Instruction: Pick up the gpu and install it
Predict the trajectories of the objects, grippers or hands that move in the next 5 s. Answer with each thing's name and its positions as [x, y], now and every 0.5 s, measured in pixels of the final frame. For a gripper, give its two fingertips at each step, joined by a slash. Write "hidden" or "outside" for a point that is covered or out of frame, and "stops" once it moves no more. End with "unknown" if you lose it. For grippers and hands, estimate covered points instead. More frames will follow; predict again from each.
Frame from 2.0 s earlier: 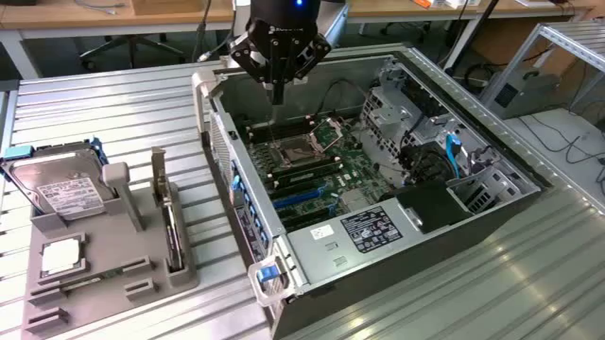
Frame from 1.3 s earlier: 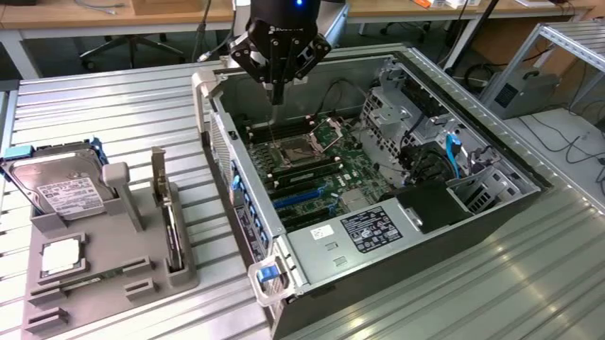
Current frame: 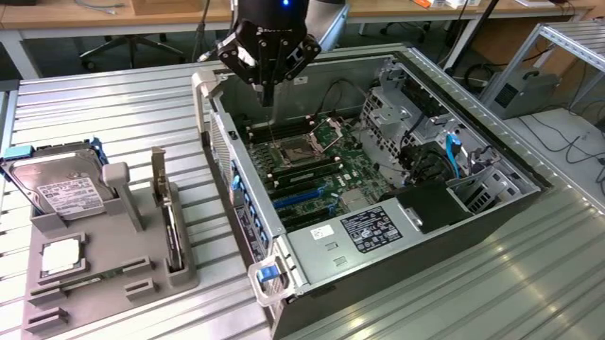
gripper: [265, 102]/[265, 102] [255, 104]/[254, 104] [246, 105]/[246, 105] [236, 107]/[235, 107] [229, 108]/[228, 108] [221, 110]/[221, 110] [214, 111]/[214, 111] [208, 112]/[208, 112] [198, 113]/[197, 113] [189, 115]/[189, 115] [175, 116]/[174, 117]

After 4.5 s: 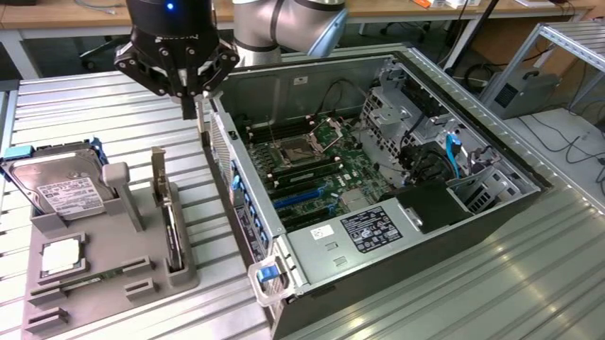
gripper: [189, 115]/[189, 115] [175, 116]/[174, 117] [164, 118]/[164, 118] [155, 119]/[155, 119] [149, 120]/[149, 120] [149, 120]/[148, 120] [150, 124]/[149, 124] [151, 132]/[151, 132] [153, 142]/[152, 142] [154, 152]/[153, 152] [150, 160]/[150, 160]

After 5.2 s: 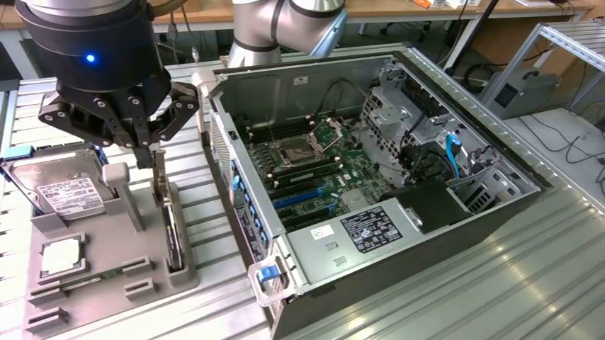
gripper: [148, 163]/[148, 163] [147, 165]/[147, 165] [147, 165]/[147, 165] [147, 165]/[147, 165] [154, 165]/[140, 166] [163, 163]/[130, 167] [164, 167]/[132, 172] [166, 173]/[134, 177] [167, 179]/[137, 183] [170, 186]/[140, 191] [171, 190]/[142, 195]

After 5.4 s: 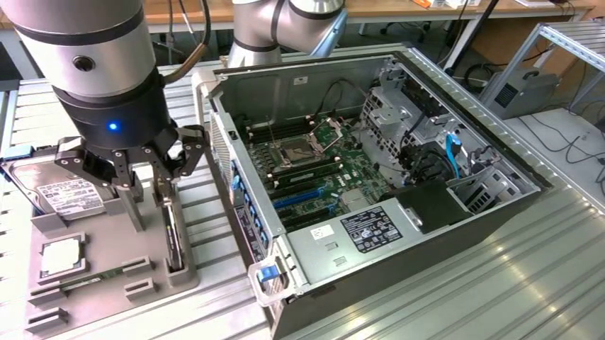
gripper: [171, 192]/[143, 197] [172, 194]/[143, 198] [173, 198]/[145, 203] [174, 202]/[147, 207] [175, 206]/[149, 211] [176, 207]/[149, 212] [179, 206]/[145, 212] [182, 209]/[145, 215] [183, 212]/[147, 218] [186, 213]/[151, 220] [187, 217]/[152, 223]

